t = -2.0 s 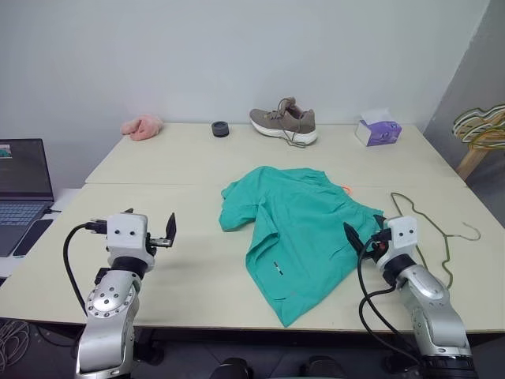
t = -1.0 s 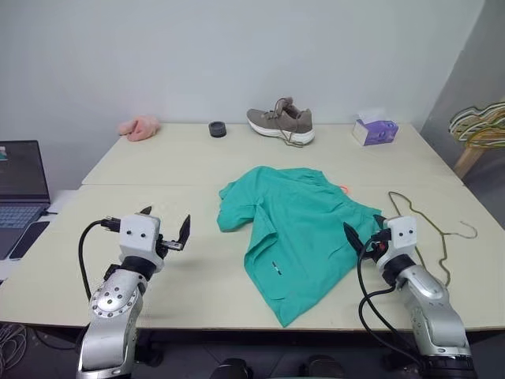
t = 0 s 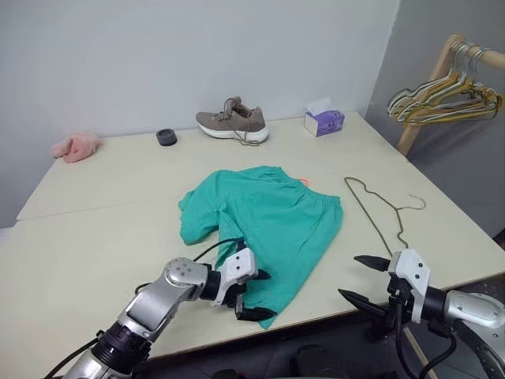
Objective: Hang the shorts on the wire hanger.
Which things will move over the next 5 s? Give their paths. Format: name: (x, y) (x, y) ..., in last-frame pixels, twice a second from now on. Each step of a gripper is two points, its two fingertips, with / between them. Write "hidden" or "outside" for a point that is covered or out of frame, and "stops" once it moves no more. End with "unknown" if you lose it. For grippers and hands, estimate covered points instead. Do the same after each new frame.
teal shorts: (260, 229) (257, 226) (251, 216) (244, 210) (239, 207) (241, 215) (238, 207) (234, 199) (236, 228) (248, 268) (249, 273)
olive green wire hanger: (384, 214) (380, 213) (379, 212) (384, 214) (389, 217) (389, 215) (380, 211) (371, 207) (382, 212) (397, 218) (399, 219)
left gripper: (271, 276)/(277, 314) (274, 280)/(276, 298) (238, 257)/(241, 261) (219, 247)/(221, 251) (205, 245)/(207, 250) (193, 259)/(195, 263) (179, 245)/(181, 249) (166, 231)/(167, 236) (165, 279)/(167, 284) (181, 326)/(183, 334) (194, 330)/(193, 370)
right gripper: (353, 257)/(338, 289) (351, 248)/(335, 280) (345, 222)/(333, 253) (330, 210)/(326, 231) (323, 199)/(324, 209) (321, 223)/(323, 228) (305, 218)/(307, 223) (290, 212)/(291, 217) (299, 242)/(303, 248) (330, 294)/(333, 300) (322, 294)/(348, 331)

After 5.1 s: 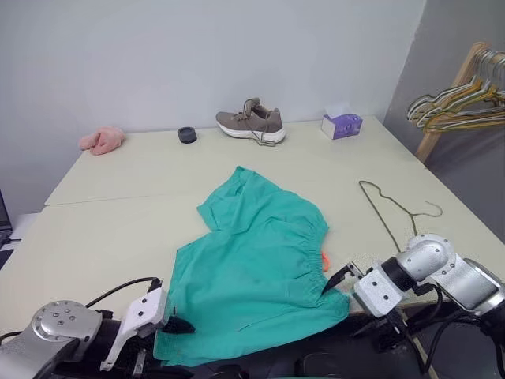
teal shorts: (249, 274) (246, 276) (235, 279) (231, 281) stops
olive green wire hanger: (399, 219) (394, 218) (377, 211) (369, 210) (362, 194) (310, 191) (269, 198) (262, 203) (262, 209) (270, 217) (279, 223)
left gripper: (196, 330)/(194, 375) (231, 223)/(243, 258) (252, 204)/(260, 241) (252, 206)/(259, 244) (230, 192)/(242, 223) (208, 186)/(223, 209) (210, 206)/(220, 223) (218, 228)/(222, 238) (219, 238)/(223, 244) (221, 241)/(226, 247) (218, 233)/(224, 245)
right gripper: (321, 294)/(350, 336) (347, 212)/(349, 242) (383, 219)/(393, 235) (387, 229)/(391, 235) (383, 225)/(386, 229) (347, 208)/(350, 212) (313, 198)/(316, 201) (307, 200)/(309, 204) (307, 204)/(310, 219) (327, 200)/(322, 236) (329, 224)/(325, 249)

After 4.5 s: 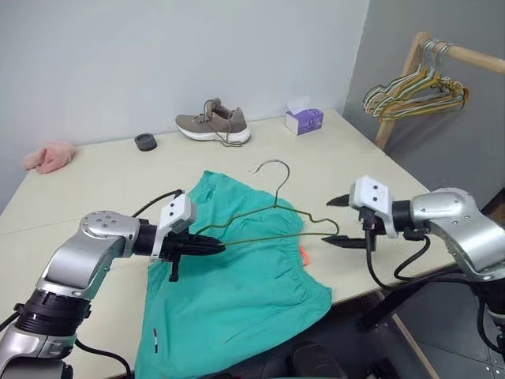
olive green wire hanger: (271, 219) (280, 223) (288, 228) (302, 231) (328, 241) (353, 252) (341, 245) (326, 233) (303, 217) (276, 223) (265, 228)
left gripper: (222, 242)/(226, 248) (218, 232)/(224, 245) (214, 222)/(221, 242) (206, 215)/(216, 240) (211, 218)/(221, 246) (217, 221)/(226, 251) (213, 220)/(223, 249) (206, 212)/(219, 240) (201, 194)/(217, 220) (217, 201)/(226, 234) (227, 226)/(230, 249)
right gripper: (326, 204)/(321, 239) (329, 225)/(325, 250) (332, 247)/(330, 261) (339, 268)/(339, 272) (356, 286)/(355, 291) (373, 304)/(372, 309) (362, 295)/(362, 300) (341, 280)/(340, 284) (325, 255)/(325, 259) (318, 247)/(317, 251) (312, 241)/(310, 246)

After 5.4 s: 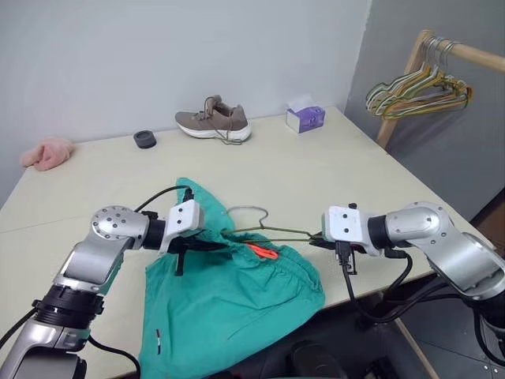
teal shorts: (221, 288) (219, 286) (217, 283) (226, 275) (237, 270) (239, 270) (241, 271) stops
olive green wire hanger: (263, 231) (260, 220) (257, 205) (246, 190) (233, 182) (230, 184) (227, 185) (224, 186) (223, 188) (223, 197) (216, 202)
left gripper: (226, 244)/(229, 246) (223, 242)/(226, 244) (223, 228)/(226, 231) (218, 223)/(220, 226) (211, 227)/(213, 229) (207, 228)/(209, 231) (202, 229)/(205, 232) (199, 231)/(201, 234) (199, 234)/(201, 237) (192, 243)/(194, 246) (184, 245)/(186, 248)
right gripper: (312, 236)/(309, 243) (361, 222)/(367, 259) (314, 260)/(305, 287) (311, 243)/(306, 257) (316, 224)/(316, 228) (312, 217)/(307, 227) (307, 210)/(298, 226) (300, 205)/(288, 225) (297, 208)/(293, 214) (306, 205)/(304, 208) (306, 204)/(304, 207)

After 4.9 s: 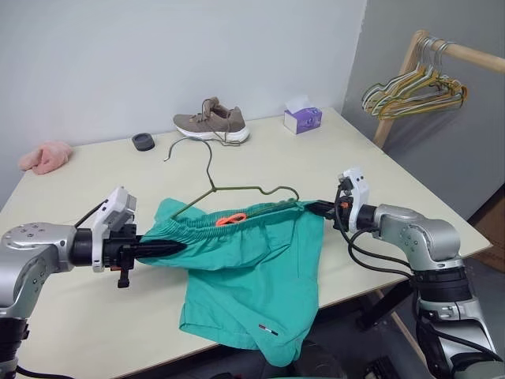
teal shorts: (244, 271) (243, 270) (243, 264) (248, 260) (251, 265) (245, 265) (244, 264) (244, 258) (245, 257) (244, 259) (243, 260)
olive green wire hanger: (218, 201) (210, 207) (205, 202) (207, 191) (220, 192) (214, 202) (211, 197) (210, 175) (211, 174) (215, 189) (214, 199)
left gripper: (185, 244)/(187, 247) (179, 248)/(181, 250) (175, 237)/(177, 240) (179, 228)/(182, 231) (186, 233)/(189, 236) (176, 242)/(179, 245) (175, 235)/(178, 238) (180, 216)/(182, 220) (181, 216)/(184, 220) (182, 230)/(185, 233) (177, 238)/(179, 241)
right gripper: (306, 205)/(305, 208) (305, 203)/(303, 206) (307, 200)/(305, 203) (311, 200)/(309, 202) (317, 203)/(315, 206) (334, 201)/(333, 204) (321, 201)/(317, 207) (292, 193)/(280, 210) (268, 206)/(266, 209) (287, 203)/(284, 207) (293, 202)/(291, 206)

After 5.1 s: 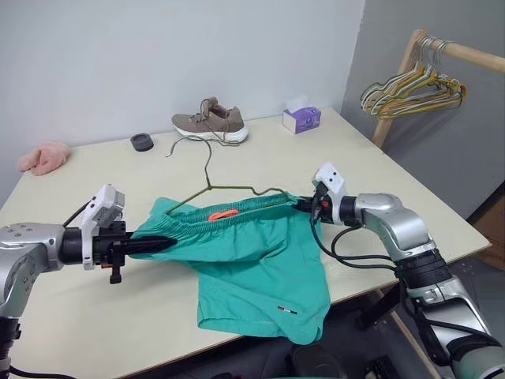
teal shorts: (242, 261) (243, 265) (249, 268) (251, 270) (254, 271) (261, 267) (270, 261) (354, 241) (438, 220) (486, 215) (488, 223)
olive green wire hanger: (214, 201) (215, 215) (233, 217) (241, 218) (245, 220) (263, 210) (286, 197) hidden hidden hidden hidden
left gripper: (175, 239)/(178, 242) (171, 249)/(174, 252) (193, 252)/(196, 254) (203, 252)/(205, 255) (205, 253)/(208, 255) (189, 227)/(196, 235) (168, 194)/(182, 209) (234, 186)/(249, 211) (301, 178)/(316, 212) (340, 161)/(356, 203) (352, 149)/(368, 196)
right gripper: (294, 202)/(291, 206) (298, 205)/(295, 210) (281, 202)/(277, 216) (303, 208)/(297, 237) (286, 227)/(282, 233) (299, 226)/(296, 229) (316, 225)/(313, 227) outside outside outside outside

